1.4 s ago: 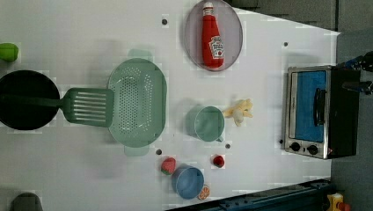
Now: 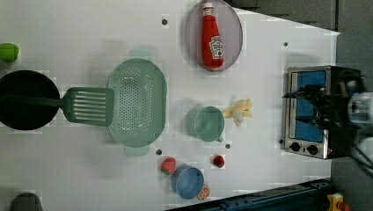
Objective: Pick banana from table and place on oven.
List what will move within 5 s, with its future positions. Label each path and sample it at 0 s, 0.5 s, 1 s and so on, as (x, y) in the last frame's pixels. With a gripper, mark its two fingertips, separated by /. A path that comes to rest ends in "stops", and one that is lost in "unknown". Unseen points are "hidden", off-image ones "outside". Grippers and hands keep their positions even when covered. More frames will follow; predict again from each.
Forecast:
peeled toy banana: (239, 111) (239, 111) (239, 111) (240, 109) (243, 105) (283, 105) (361, 85) (371, 90) (357, 108) (353, 111) (352, 111)
black two-finger gripper: (283, 97)/(295, 118) (260, 103)/(273, 122) (238, 109)/(251, 125) (228, 112)/(239, 123) (233, 109)/(238, 116) (272, 113)/(277, 119) (359, 93)/(363, 101) (369, 95)/(371, 101) (350, 115)/(354, 119) (352, 111)/(363, 124) (361, 103)/(371, 120)

